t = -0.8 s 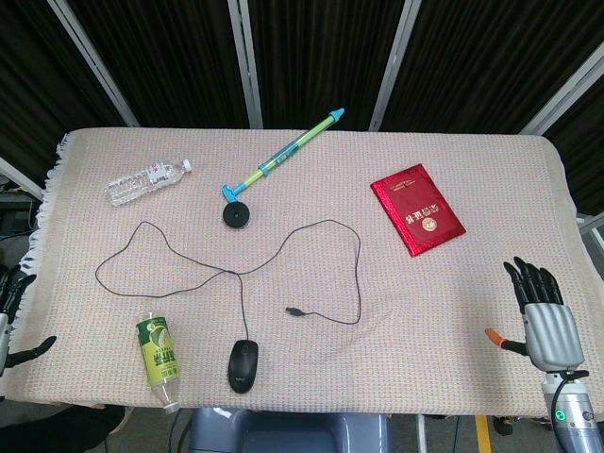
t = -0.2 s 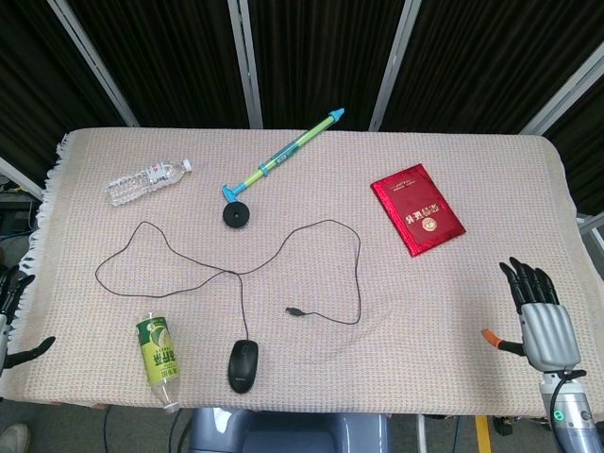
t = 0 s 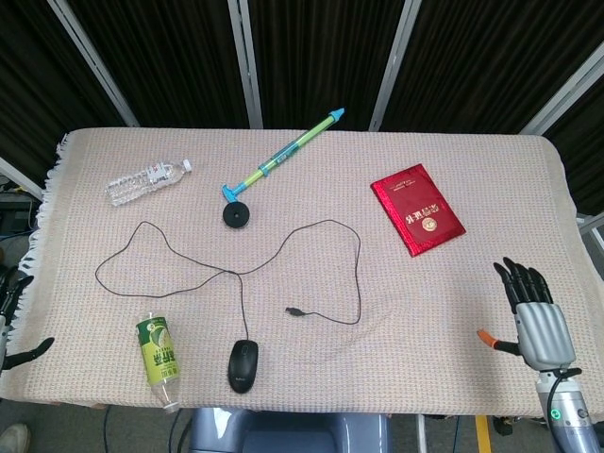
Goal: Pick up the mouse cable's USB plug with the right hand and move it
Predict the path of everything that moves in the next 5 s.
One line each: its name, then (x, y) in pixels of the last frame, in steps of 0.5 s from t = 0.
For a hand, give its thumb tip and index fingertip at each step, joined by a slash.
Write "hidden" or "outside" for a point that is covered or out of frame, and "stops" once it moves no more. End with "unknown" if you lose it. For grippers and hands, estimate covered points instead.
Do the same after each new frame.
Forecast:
right robot hand: (478, 332)/(494, 263) (411, 326)/(408, 272) (352, 327)/(342, 286) (313, 328)/(306, 296) (301, 325)/(297, 299) (299, 323)/(298, 301) (295, 322)/(295, 302) (293, 318)/(293, 301) (293, 318)/(295, 304) (293, 319)/(295, 307) (287, 308)/(289, 298)

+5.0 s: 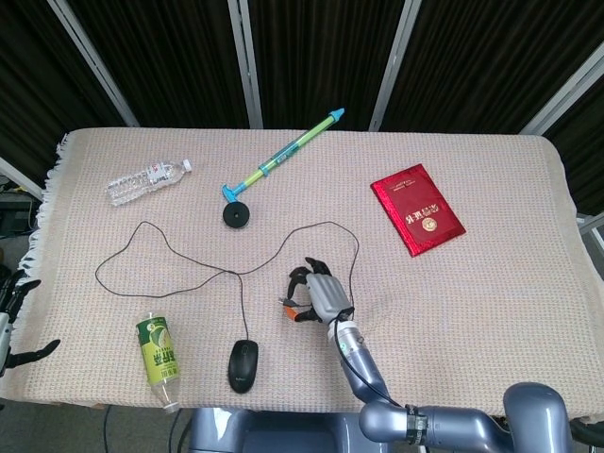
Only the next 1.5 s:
black USB plug: (288, 302) (301, 250) (328, 252) (350, 253)
right robot hand: (287, 308)/(289, 298) (298, 255)/(304, 247) (325, 256)/(331, 249) (346, 257)/(352, 250)

